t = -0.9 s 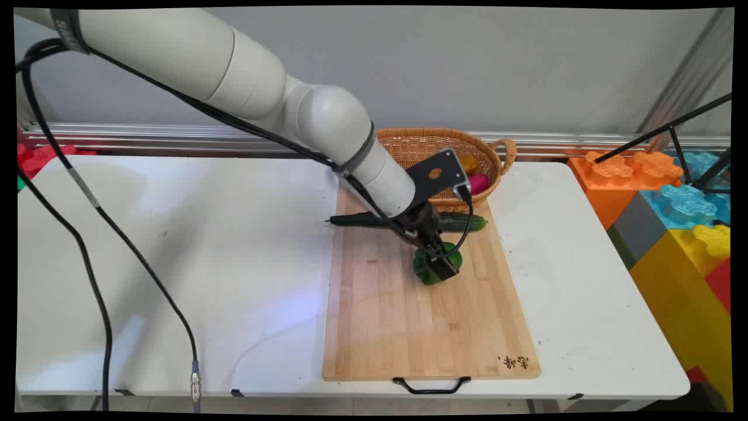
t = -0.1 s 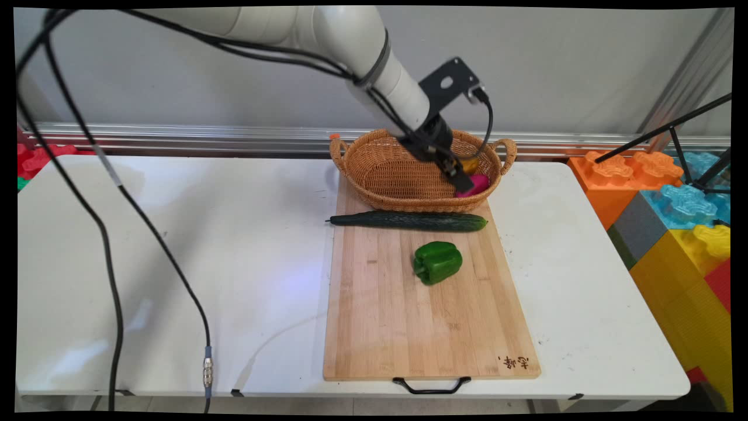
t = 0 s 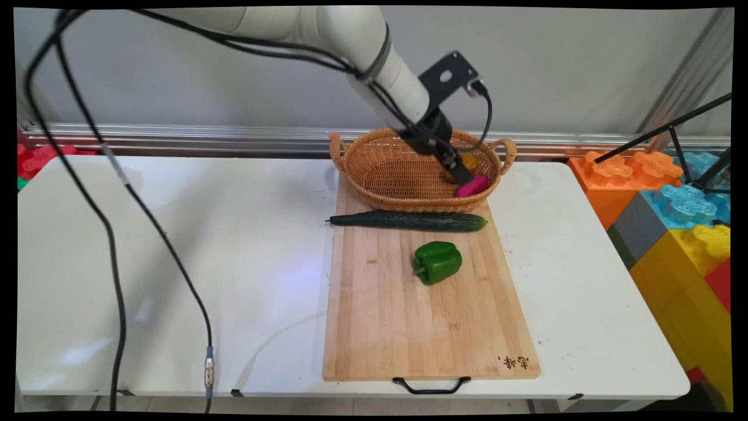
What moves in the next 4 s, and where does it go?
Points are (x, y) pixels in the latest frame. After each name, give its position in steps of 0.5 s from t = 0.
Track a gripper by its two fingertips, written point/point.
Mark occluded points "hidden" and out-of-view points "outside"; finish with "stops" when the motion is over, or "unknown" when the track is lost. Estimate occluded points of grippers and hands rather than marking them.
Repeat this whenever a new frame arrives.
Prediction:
yellow-orange potato: (460, 167) (460, 167) (460, 167) (460, 167) (459, 155) (451, 139) (437, 141) (411, 191) (386, 241)
black robot gripper: (466, 181)/(460, 161) (463, 165)/(457, 149) (465, 167)/(459, 152) (468, 172)/(463, 159) (468, 161)/(463, 148) (459, 147)/(455, 132) (444, 151)/(441, 134) (413, 203)/(413, 183) (382, 255)/(384, 232)

